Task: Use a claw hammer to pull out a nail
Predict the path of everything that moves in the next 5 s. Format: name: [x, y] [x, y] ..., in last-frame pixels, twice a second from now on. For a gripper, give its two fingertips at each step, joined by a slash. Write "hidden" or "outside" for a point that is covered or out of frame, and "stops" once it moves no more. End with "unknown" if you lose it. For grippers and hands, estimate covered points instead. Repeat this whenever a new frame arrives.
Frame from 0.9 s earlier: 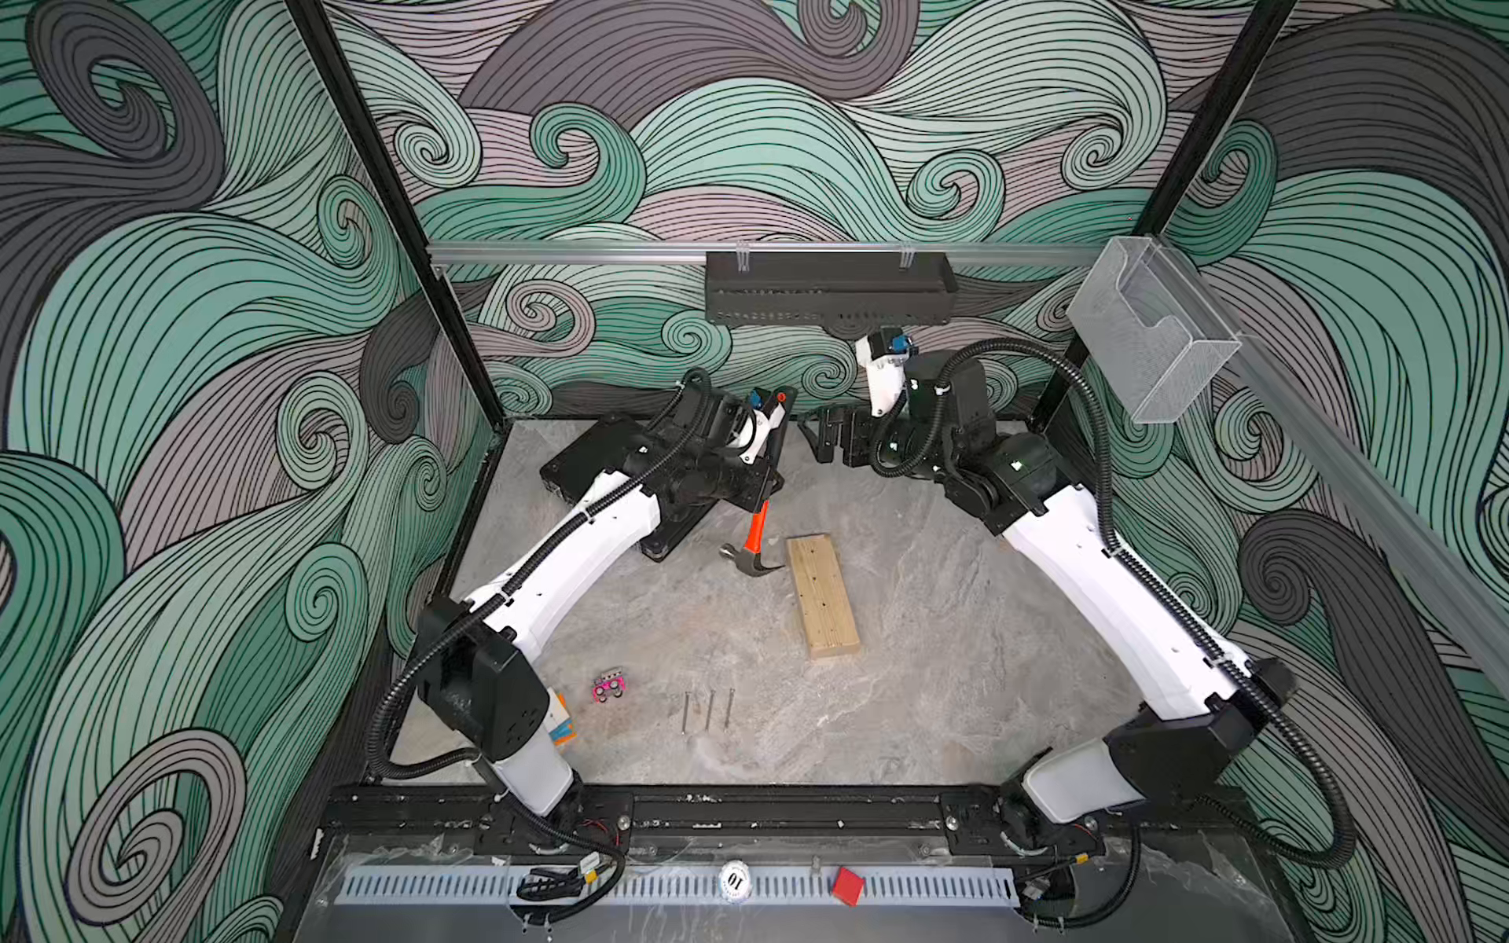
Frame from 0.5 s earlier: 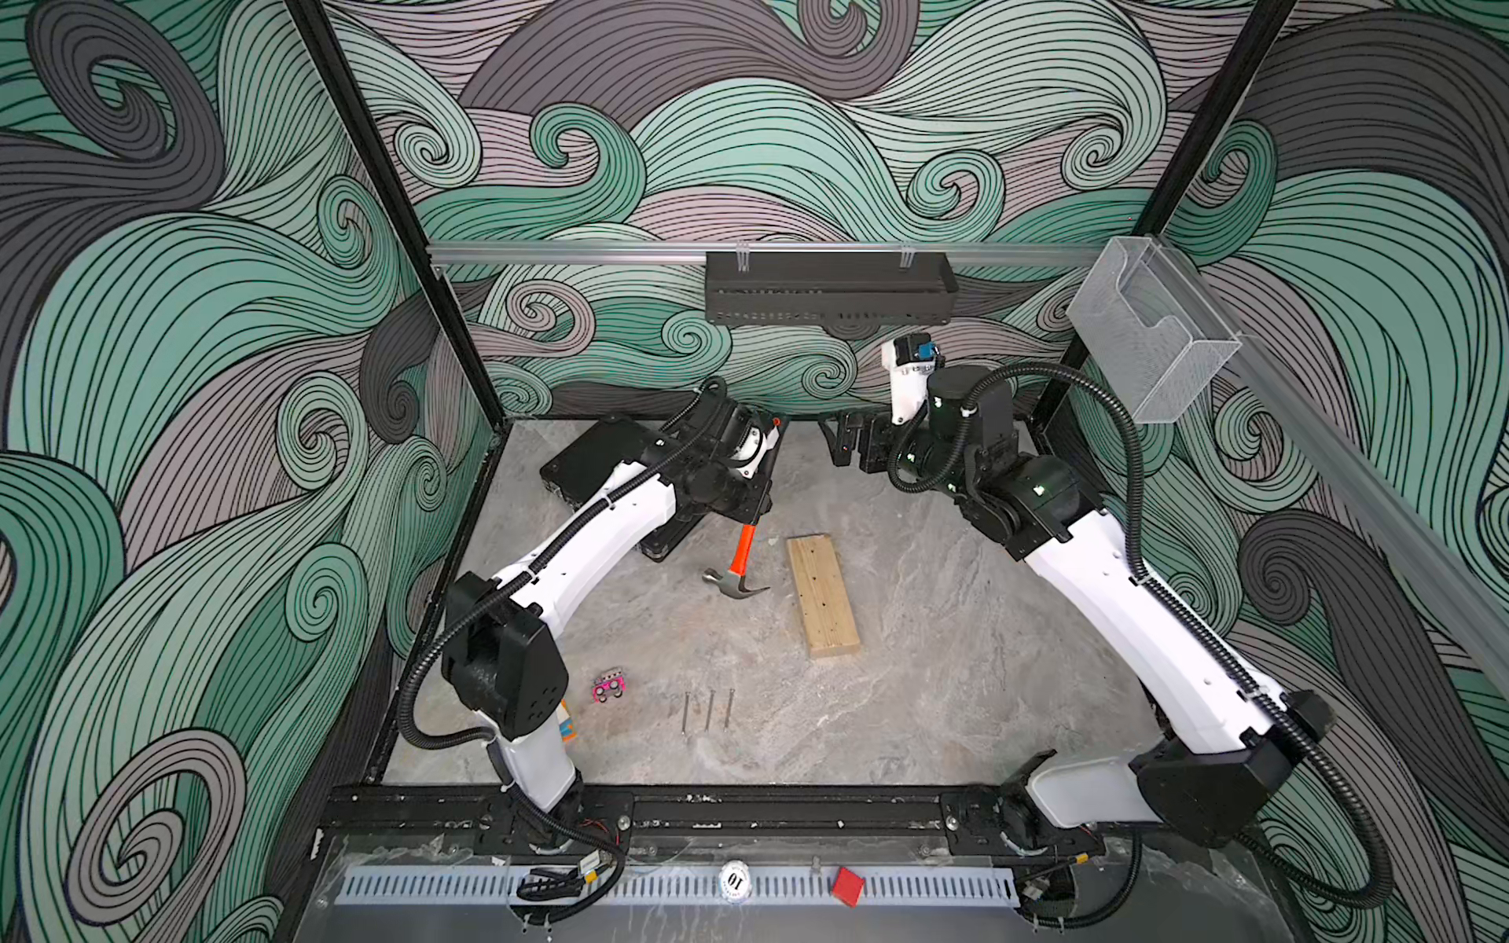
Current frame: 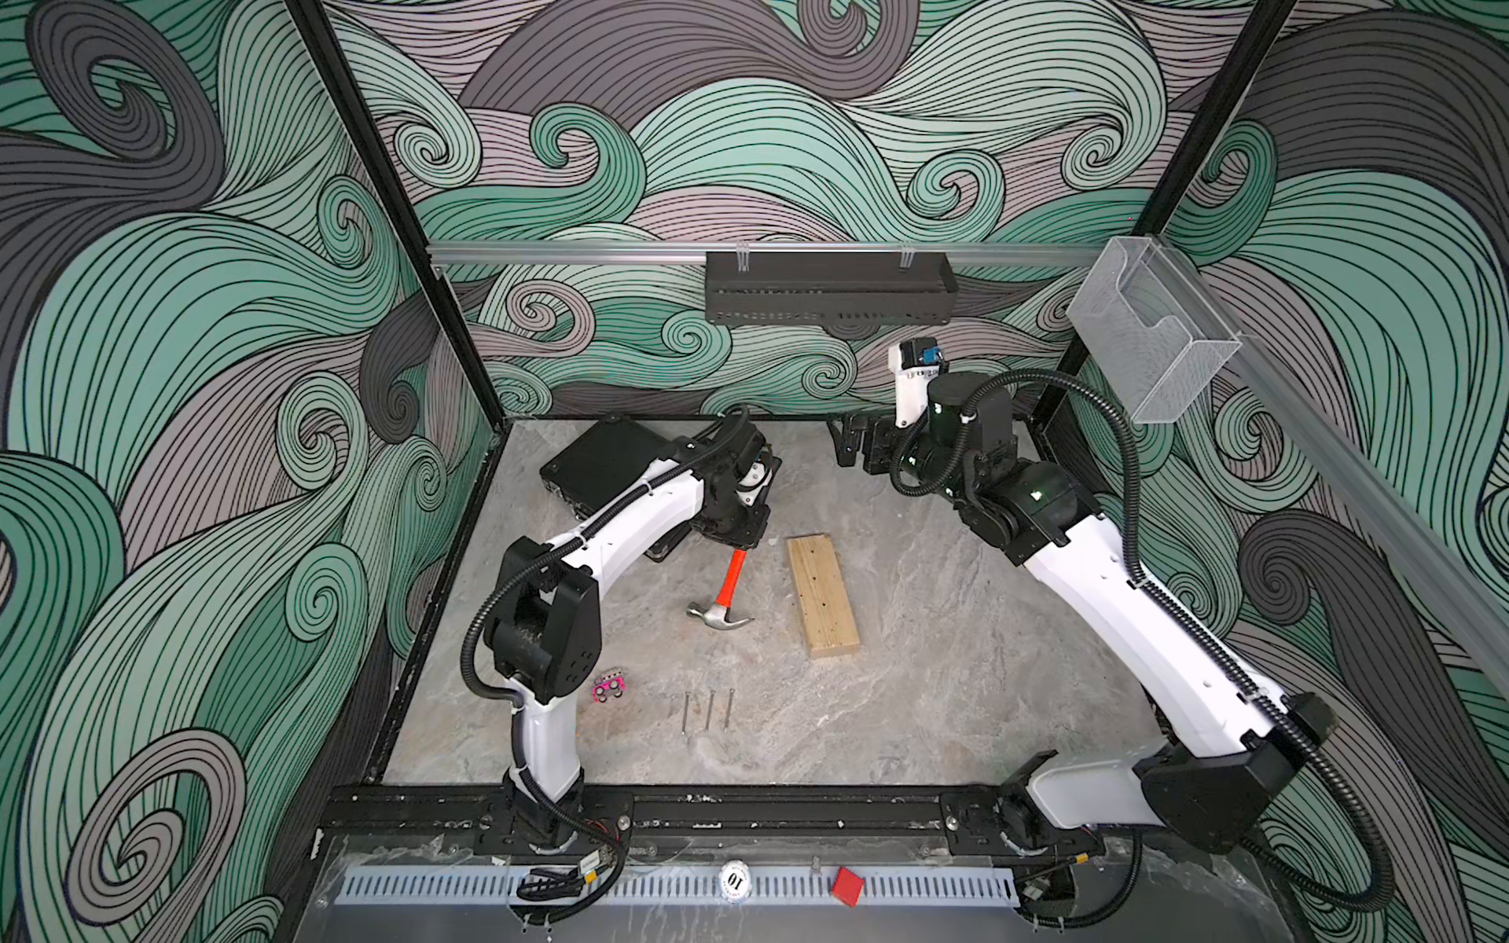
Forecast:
claw hammer with orange and black handle: [740, 552] [736, 573] [732, 581] stops
robot's left gripper: [745, 540]/[755, 543] [742, 559]/[751, 561] [738, 568]/[747, 570] [734, 576]/[743, 578] [732, 575]/[743, 577] [726, 573]/[752, 578] [728, 534]/[771, 540] [726, 492]/[774, 500] [657, 468]/[711, 475] [578, 484]/[634, 483] [542, 537]/[596, 530]
robot's right gripper: [830, 418]/[894, 412] [831, 423]/[895, 416] [834, 426]/[899, 419] [839, 425]/[905, 419] [841, 428]/[906, 423] [842, 430]/[907, 425] [844, 431]/[909, 426] [844, 428]/[909, 424] [891, 441]/[959, 441] [975, 476]/[1047, 490] [989, 525]/[1056, 543]

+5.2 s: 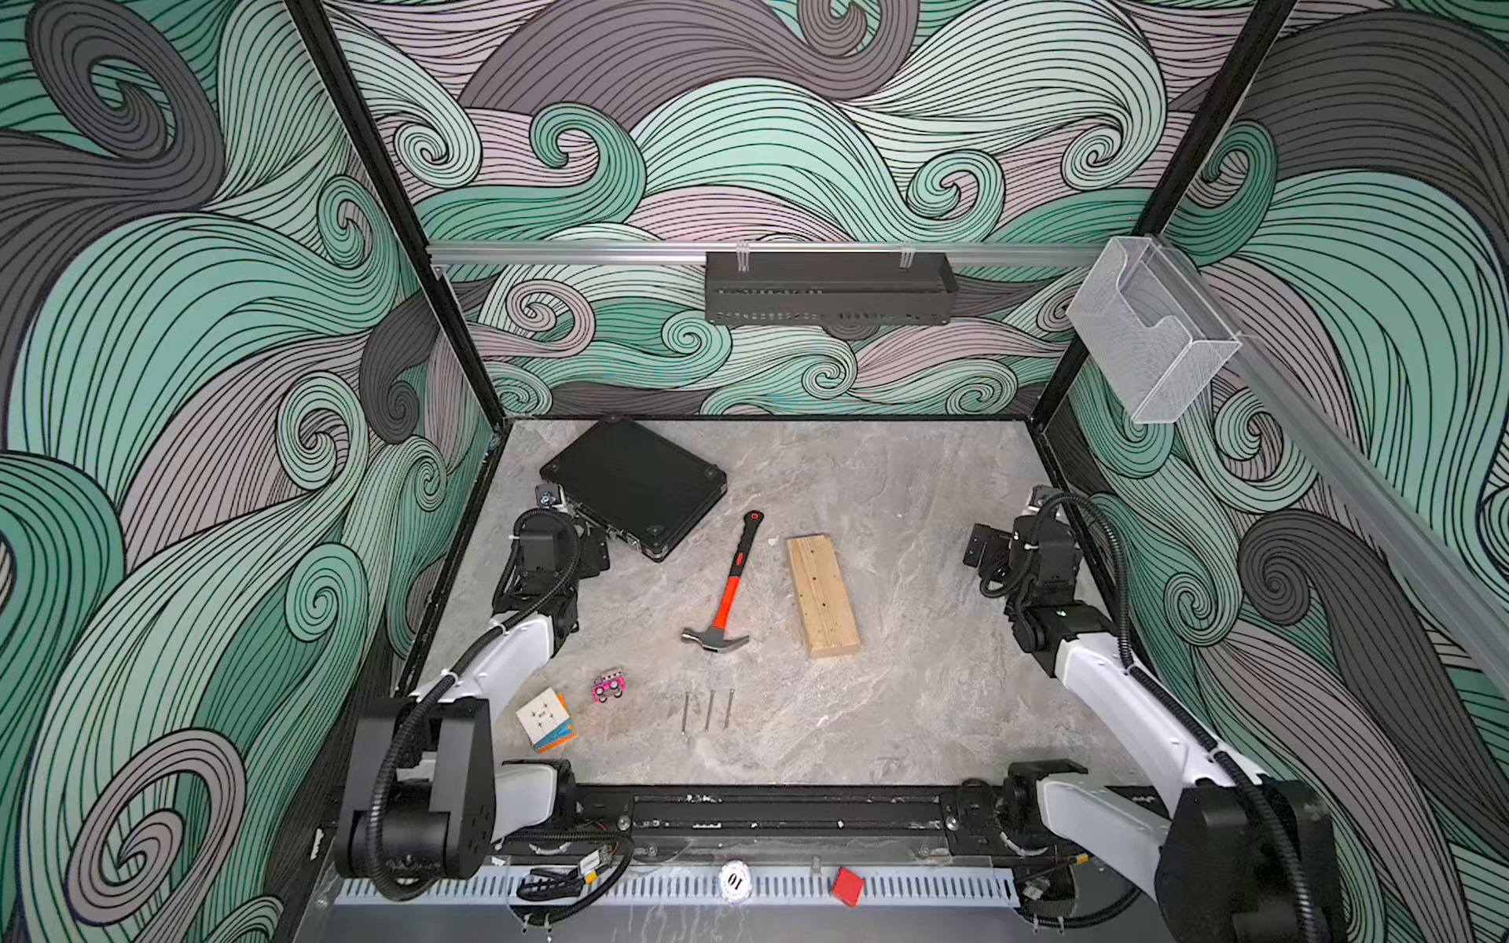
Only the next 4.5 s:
robot's right gripper: [982, 529]/[1048, 546] [959, 538]/[1021, 550] [948, 544]/[1008, 551] stops

